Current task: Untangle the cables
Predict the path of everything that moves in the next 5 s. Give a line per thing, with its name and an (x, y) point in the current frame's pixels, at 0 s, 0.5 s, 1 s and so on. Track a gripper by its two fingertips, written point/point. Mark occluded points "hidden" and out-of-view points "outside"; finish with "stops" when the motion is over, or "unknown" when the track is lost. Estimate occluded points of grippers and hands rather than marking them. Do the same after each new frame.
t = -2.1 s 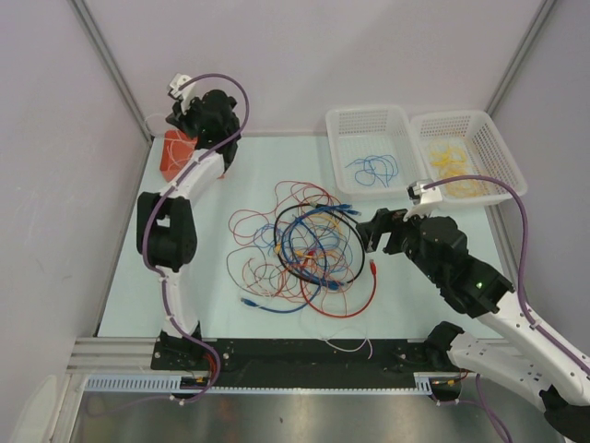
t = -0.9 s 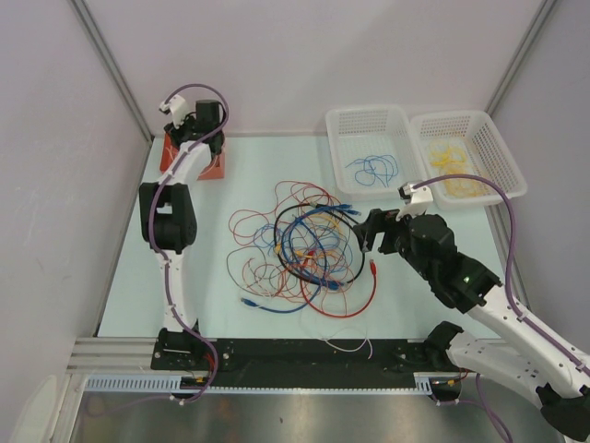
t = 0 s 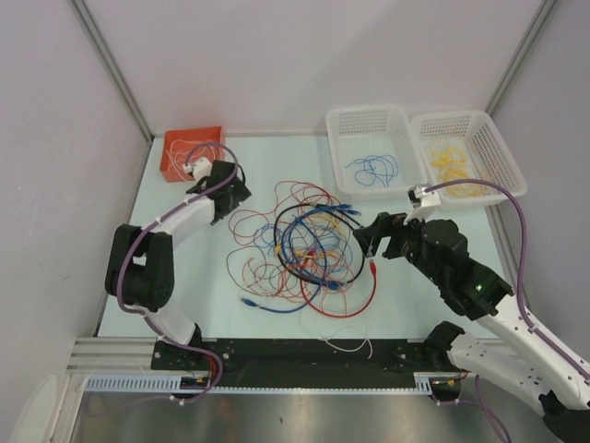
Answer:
thin white wire: (267, 275) (267, 275) (267, 275) (265, 245) (228, 180) (210, 146) (197, 146) (200, 148) (200, 152) (198, 156) (196, 157)
robot's left gripper: (219, 214)/(242, 196) (255, 256)/(285, 252) (269, 270)/(287, 269) (277, 242)/(277, 242) (234, 111)/(234, 111) (208, 91)/(208, 91) (187, 93)/(187, 93) (189, 106)/(189, 106) (193, 113)/(193, 113) (184, 136)/(205, 117) (206, 178)/(230, 160)
robot's right gripper: (355, 231)/(384, 226) (352, 238)/(379, 234) (344, 245)/(372, 240) (346, 244)/(374, 239) (351, 242)/(379, 237) (354, 241)/(383, 235) (357, 241)/(388, 236) (355, 239)/(385, 235) (348, 237)/(378, 234) stops

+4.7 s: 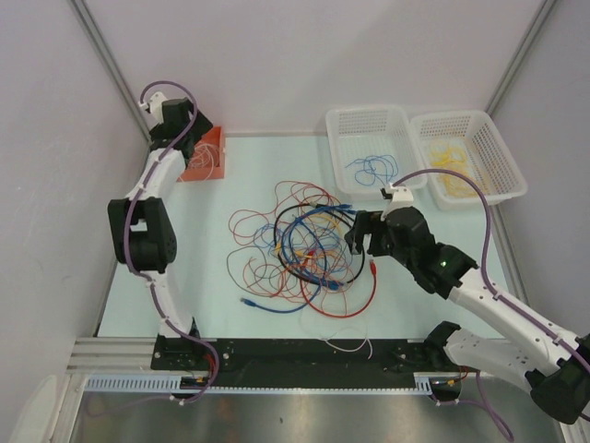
thin red wire: (288, 242) (288, 242) (288, 242) (288, 242) (288, 242) (288, 238) (289, 233) (287, 225) (282, 223) (284, 231) (287, 234)
robot's left gripper: (183, 143)/(204, 123) (240, 205)/(267, 193) (255, 259)/(284, 255) (249, 279)/(278, 273) (275, 270)/(275, 270) (278, 243)/(278, 243) (258, 179)/(258, 179) (258, 142)/(258, 142) (198, 131)/(198, 131) (235, 170)/(235, 170) (240, 185)/(240, 185)
robot's right gripper: (347, 236)/(376, 233) (348, 244)/(376, 241) (355, 252)/(384, 249) (356, 256)/(385, 255) (358, 256)/(386, 255) (359, 256)/(387, 255) (367, 240)/(396, 237) (372, 232)/(403, 228) (358, 249)/(389, 243) (325, 256)/(352, 248) (300, 264)/(326, 253)

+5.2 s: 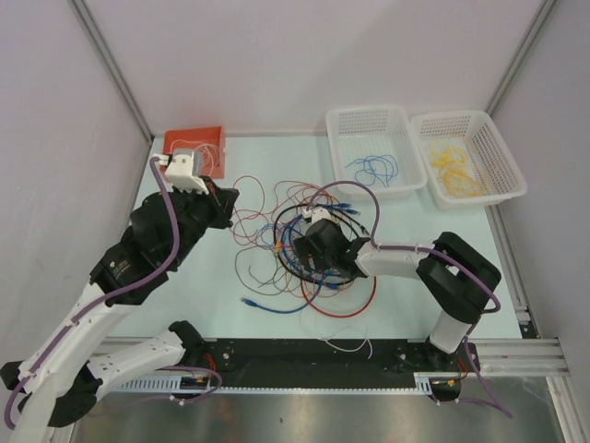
thin red wire: (287, 234) (287, 240) (290, 208) (289, 226) (289, 229) (289, 232) (293, 250) (293, 255) stops
blue ethernet cable: (294, 272) (290, 277) (287, 202) (299, 219) (297, 227) (294, 234) (281, 208) (283, 196) (286, 201) (317, 175) (395, 116)
blue ethernet cable: (311, 243) (315, 240) (294, 236) (297, 243) (297, 244) (297, 245) (299, 259) stops
red ethernet cable: (337, 292) (335, 291) (308, 304) stops
yellow cable: (311, 237) (325, 235) (316, 236) (310, 238) stops
thin blue wire: (300, 242) (300, 242) (286, 222) (291, 242) (291, 243) (291, 243) (293, 246) (293, 246) (293, 246) (295, 242) (295, 242)
robot's left gripper: (237, 190)/(237, 190) (219, 203)/(231, 202) (218, 215)/(242, 212) (213, 207)/(235, 205) (251, 193)/(272, 197) (265, 175)/(279, 177) (261, 137)/(262, 137) (275, 127)/(277, 127) (281, 135)/(282, 135) (240, 189)/(262, 187) (237, 235)/(255, 230)
robot's right gripper: (305, 263)/(330, 253) (312, 260)/(312, 260) (294, 189)/(294, 189) (307, 203)/(307, 203) (304, 209)/(304, 209) (298, 216)/(298, 216) (304, 221)/(335, 206) (309, 210)/(338, 196) (308, 203)/(308, 203) (342, 166)/(342, 166) (415, 127)/(415, 127)

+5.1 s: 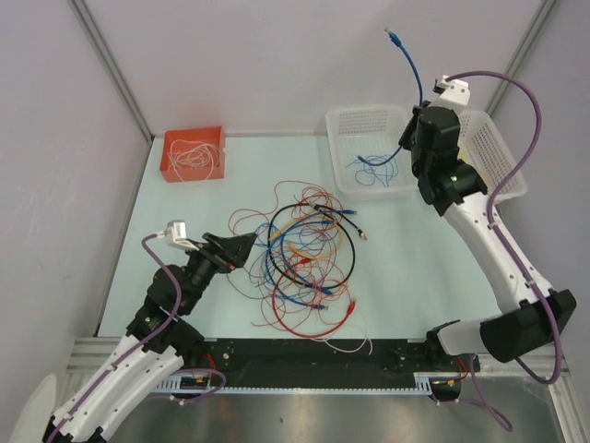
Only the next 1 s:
blue ethernet cable: (404, 109) (388, 139) (373, 162)
robot's right gripper: (414, 123)/(414, 123) (397, 127)/(400, 127) (375, 118)/(408, 128)

